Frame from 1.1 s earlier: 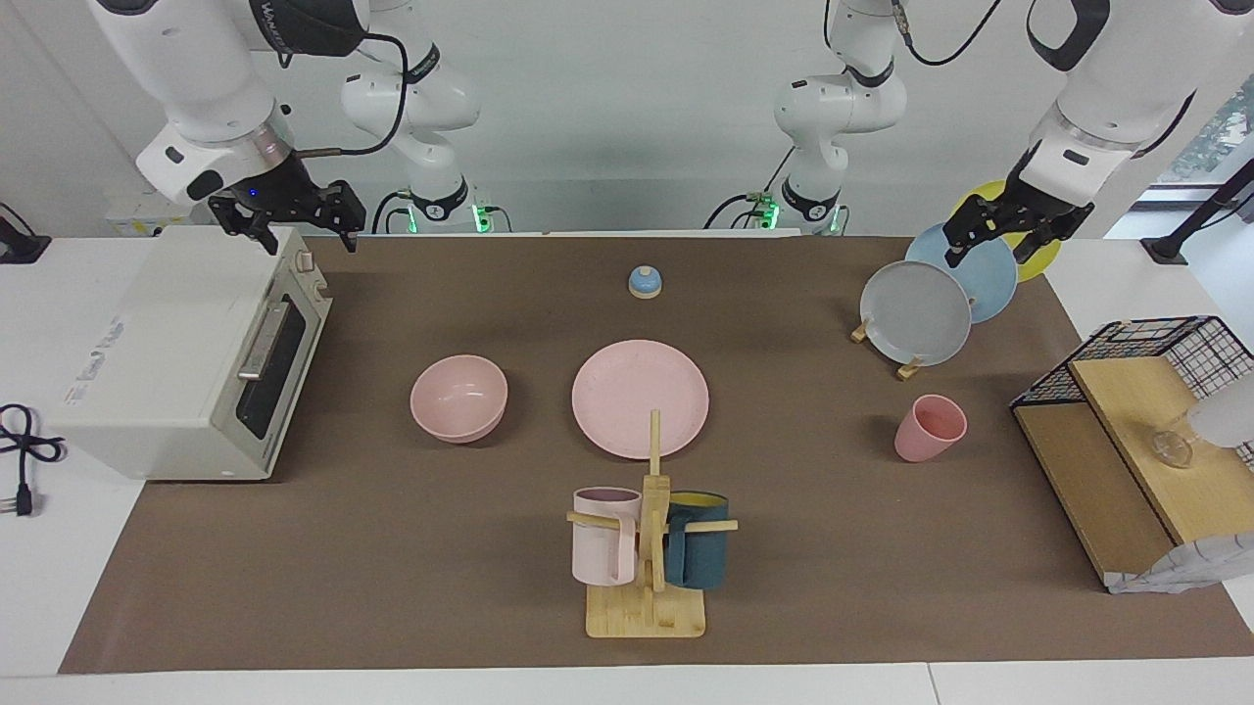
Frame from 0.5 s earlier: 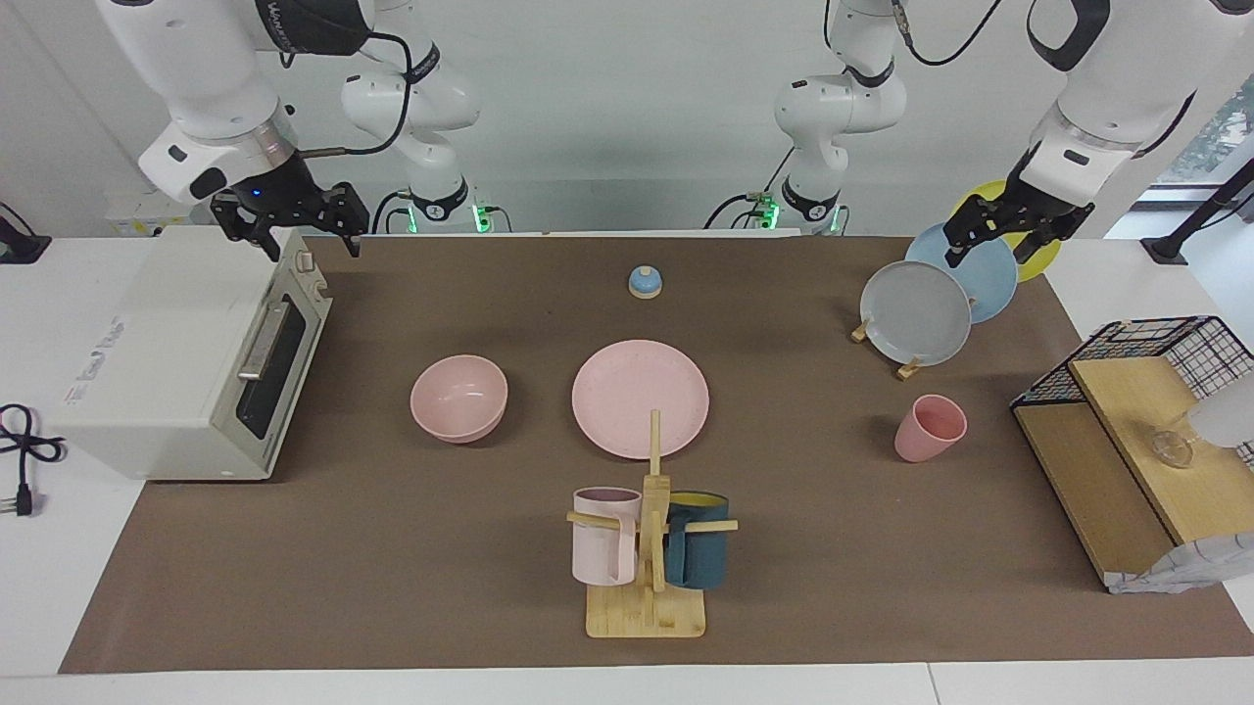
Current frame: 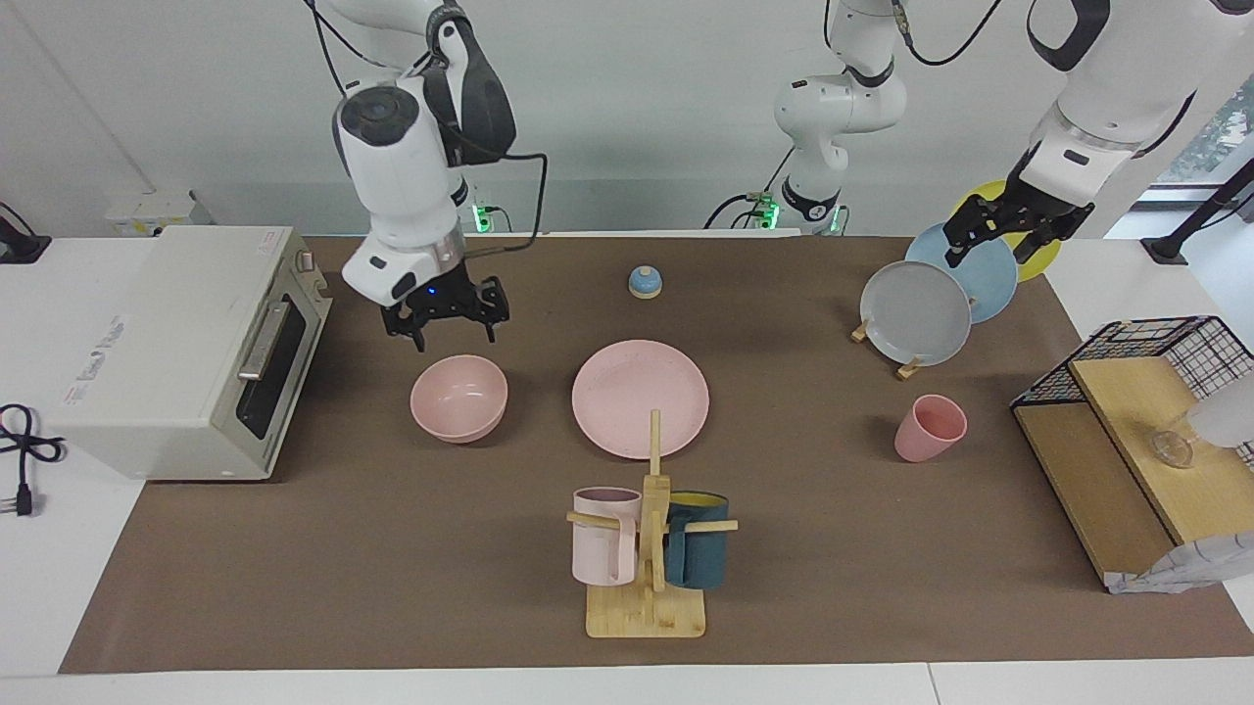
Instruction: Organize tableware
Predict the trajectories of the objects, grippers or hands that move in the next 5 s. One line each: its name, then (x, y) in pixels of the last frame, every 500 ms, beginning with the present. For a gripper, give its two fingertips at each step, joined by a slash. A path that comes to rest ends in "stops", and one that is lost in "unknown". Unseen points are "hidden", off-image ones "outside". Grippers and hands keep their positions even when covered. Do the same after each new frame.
pink bowl: (458, 398) (458, 398) (458, 398) (466, 399) (562, 374) (628, 376) (635, 378) stops
pink cup: (931, 427) (931, 427) (931, 427) (931, 427) (931, 427) (931, 427) (931, 427) (931, 427) (934, 427) (863, 390) (734, 350)
robot's left gripper: (956, 262)/(1020, 258) (956, 262)/(1019, 258) (955, 262)/(1019, 258) (955, 262)/(1019, 258) (949, 315)/(1012, 310) (906, 426)/(960, 417) (887, 430)/(939, 421) (881, 433)/(923, 425) (911, 432)/(914, 432) (883, 392)/(886, 391) (682, 344)/(685, 343)
robot's right gripper: (422, 346)/(487, 338) (476, 396)/(532, 393) (492, 404)/(518, 404) (512, 398)/(515, 398) (612, 374)/(614, 374) (676, 379)/(679, 379) (678, 381)/(681, 381) (656, 384)/(696, 386) (483, 340)/(551, 343) (329, 256)/(403, 253) (307, 279)/(377, 277)

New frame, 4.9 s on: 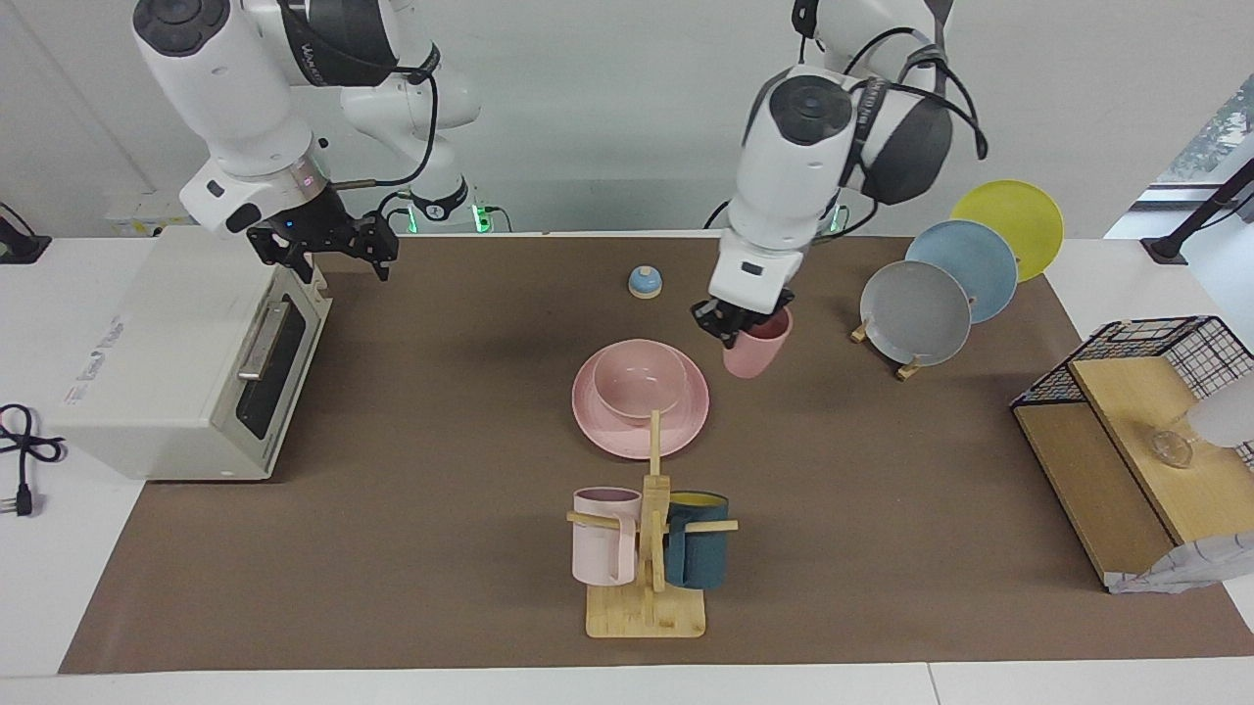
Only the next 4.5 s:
pink cup: (756, 343) (676, 370) (657, 372) (646, 376) stops
robot's left gripper: (730, 346)/(732, 345) (644, 377)/(646, 376) (631, 380)/(634, 379) (623, 385)/(626, 384) (610, 391)/(642, 379) (675, 355)/(728, 333) (883, 278)/(942, 262) (930, 280)/(989, 271) (912, 266)/(974, 261) (906, 245)/(971, 241)

